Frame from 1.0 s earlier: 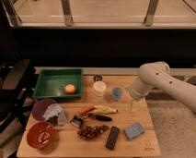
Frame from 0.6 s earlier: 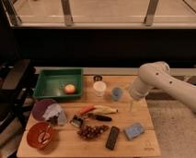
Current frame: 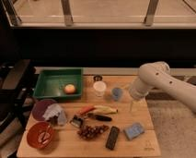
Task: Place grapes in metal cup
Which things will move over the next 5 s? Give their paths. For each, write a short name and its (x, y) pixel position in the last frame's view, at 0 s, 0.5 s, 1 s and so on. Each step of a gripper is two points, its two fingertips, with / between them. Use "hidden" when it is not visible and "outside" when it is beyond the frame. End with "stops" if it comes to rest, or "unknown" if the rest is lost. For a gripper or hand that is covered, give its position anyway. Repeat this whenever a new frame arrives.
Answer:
bunch of red grapes: (92, 132) (92, 132) (92, 132) (92, 132) (92, 132) (92, 132) (92, 132) (92, 132) (92, 132) (94, 131) (100, 128)
robot's right gripper: (132, 112)/(124, 91) (132, 112)/(124, 91) (132, 112)/(124, 91) (130, 115)/(124, 94) (119, 123)/(110, 102) (112, 134)/(99, 114) (111, 135)/(98, 115) (103, 140)/(92, 120) (98, 143)/(87, 123) (94, 139)/(89, 128) (99, 130)/(98, 129)

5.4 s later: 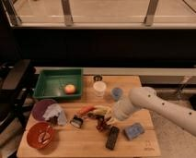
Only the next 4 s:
bunch of red grapes: (104, 125) (108, 103) (109, 94) (115, 91) (132, 79) (127, 71) (115, 67) (105, 69) (102, 72)
robot's right gripper: (107, 122)/(106, 121) (113, 101)/(112, 100) (113, 90)/(112, 89) (116, 89)/(116, 87) (134, 77)/(134, 76) (135, 68)/(135, 66) (118, 63)/(118, 62) (106, 66)/(106, 65) (104, 70)/(103, 66)

